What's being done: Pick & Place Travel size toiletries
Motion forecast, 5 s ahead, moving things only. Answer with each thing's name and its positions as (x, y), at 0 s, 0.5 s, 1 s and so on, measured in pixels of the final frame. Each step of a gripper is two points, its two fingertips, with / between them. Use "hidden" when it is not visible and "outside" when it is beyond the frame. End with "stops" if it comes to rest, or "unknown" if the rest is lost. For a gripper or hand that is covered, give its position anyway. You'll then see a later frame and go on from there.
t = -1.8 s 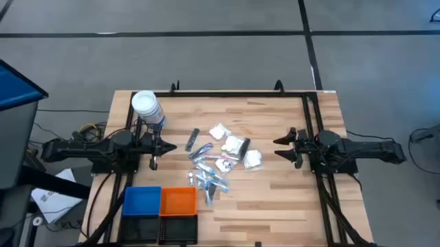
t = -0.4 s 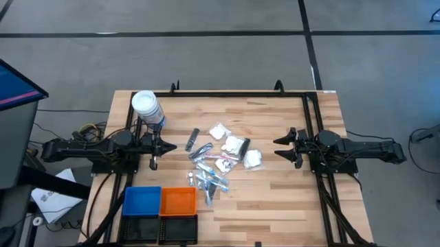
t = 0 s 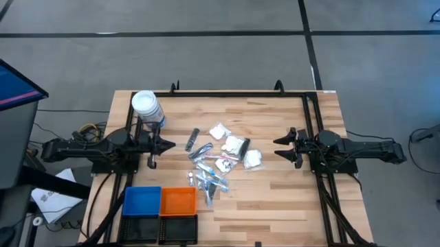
robot's left gripper: (176, 145)/(176, 145) (180, 138)/(180, 139) (190, 145)/(190, 145) (184, 132)/(184, 132) (176, 138)/(176, 139) (164, 130)/(164, 130) (184, 132)/(184, 133) (194, 134)/(193, 135) stops
robot's right gripper: (274, 152)/(273, 142) (274, 152)/(273, 142) (274, 152)/(273, 142) (274, 152)/(273, 142) (274, 150)/(273, 140) (301, 128)/(300, 115) (329, 121)/(332, 107) (265, 121)/(268, 107) (243, 146)/(243, 135) (234, 153)/(233, 147) (229, 154)/(229, 149)

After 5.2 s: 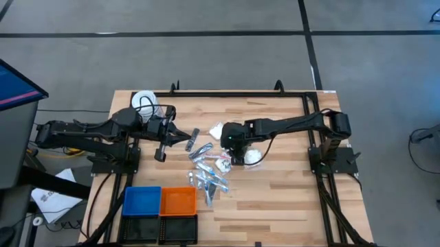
wrapped pink toothbrush: (220, 157) (220, 157) (220, 157) (220, 155) (220, 154) (221, 151) (224, 141) (226, 133) (223, 137) (220, 140) (215, 143)
robot's left gripper: (192, 137)/(192, 137) (192, 137)/(192, 137) (194, 138)/(194, 138) (195, 138)/(195, 139) (195, 138)/(195, 138) (195, 138)/(195, 138) (195, 138)/(195, 139) (208, 136)/(207, 138) (215, 132)/(214, 148) (219, 134)/(218, 147) (218, 143)/(218, 144)
robot's right gripper: (227, 154)/(227, 146) (223, 160)/(222, 149) (225, 158)/(225, 148) (226, 160)/(226, 151) (226, 156)/(226, 154) (221, 147)/(221, 147) (221, 137)/(221, 137) (226, 136)/(226, 136) (223, 142)/(223, 142) (218, 143)/(218, 143) (218, 143)/(218, 143)

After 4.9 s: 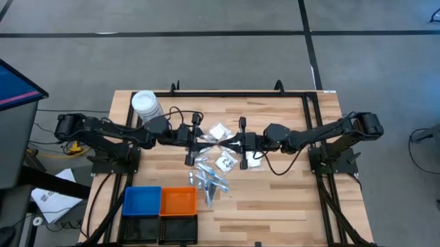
wrapped pink toothbrush: (217, 143) (207, 141) (180, 172) (154, 203) (138, 230) (128, 232) (131, 232) (134, 232) stops
robot's left gripper: (218, 142)/(218, 144) (209, 140)/(209, 141) (191, 167)/(191, 168) (150, 208)/(150, 209) (142, 232)/(143, 233) (127, 231)/(128, 231) (135, 231)/(135, 232) (133, 230)/(133, 232) (136, 227)/(137, 231) (132, 226)/(135, 231) (174, 178)/(175, 182)
robot's right gripper: (218, 143)/(218, 143) (224, 142)/(224, 133) (242, 127)/(243, 114) (238, 125)/(240, 112) (235, 127)/(237, 115) stops

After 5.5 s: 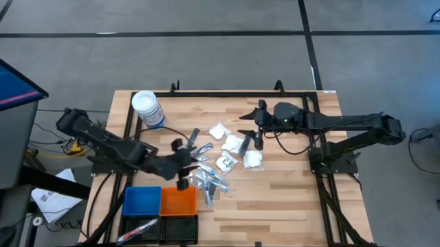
robot's left gripper: (200, 161)/(201, 166) (210, 159)/(211, 164) (218, 152)/(219, 156) (210, 141)/(212, 145) (194, 125)/(196, 130) (191, 135)/(192, 140) (196, 131)/(197, 136) (194, 126)/(195, 130) (183, 120)/(185, 125) (183, 125)/(183, 130) (182, 127)/(183, 133)
robot's right gripper: (238, 131)/(239, 119) (239, 133)/(241, 122) (240, 133)/(241, 121) (236, 115)/(239, 108) (235, 117)/(237, 111) (234, 131)/(236, 124) (256, 137)/(258, 131) (259, 127)/(260, 127) (257, 140)/(257, 140) (252, 152)/(255, 152) (249, 146)/(257, 147)

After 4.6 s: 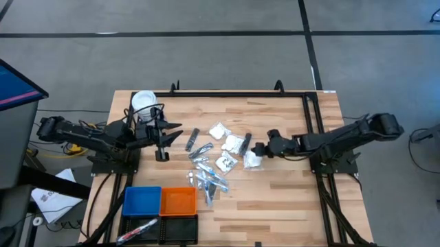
wrapped black comb: (245, 145) (245, 145) (245, 145) (245, 145) (244, 145) (241, 143) (231, 132) (222, 122) (208, 129) (199, 137) (194, 139)
robot's left gripper: (183, 125)/(183, 130) (182, 128)/(182, 134) (180, 130)/(181, 136) (180, 130)/(181, 136) (180, 130)/(181, 136) (180, 131)/(180, 137) (177, 135)/(178, 141) (179, 126)/(180, 136) (186, 131)/(187, 139) (191, 131)/(194, 146) (192, 133)/(193, 149)
robot's right gripper: (251, 149)/(256, 149) (246, 144)/(254, 146) (240, 147)/(248, 148) (240, 145)/(247, 147) (244, 146)/(245, 146) (243, 145)/(244, 145) (248, 129)/(248, 129) (230, 122)/(230, 122) (206, 138)/(206, 138) (205, 141)/(205, 141) (197, 140)/(197, 140)

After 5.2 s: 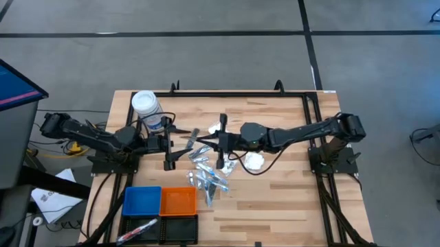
wrapped black comb: (192, 139) (192, 139) (192, 139) (189, 138) (178, 149) (156, 180) (143, 199) stops
robot's left gripper: (192, 133)/(193, 149) (197, 135)/(198, 146) (197, 137)/(198, 141) (197, 137)/(197, 137) (182, 154)/(182, 154) (147, 197)/(147, 197) (142, 200)/(142, 200) (145, 196)/(145, 198) (145, 195)/(146, 198) (156, 182)/(157, 185) (175, 169)/(175, 173)
robot's right gripper: (197, 139)/(197, 139) (196, 139)/(196, 139) (197, 140)/(197, 139) (200, 146)/(201, 136) (223, 150)/(222, 135) (223, 146)/(223, 131) (223, 146)/(223, 132) (223, 146)/(223, 132) (224, 147)/(224, 133) (226, 148)/(226, 134) (231, 155)/(231, 142)

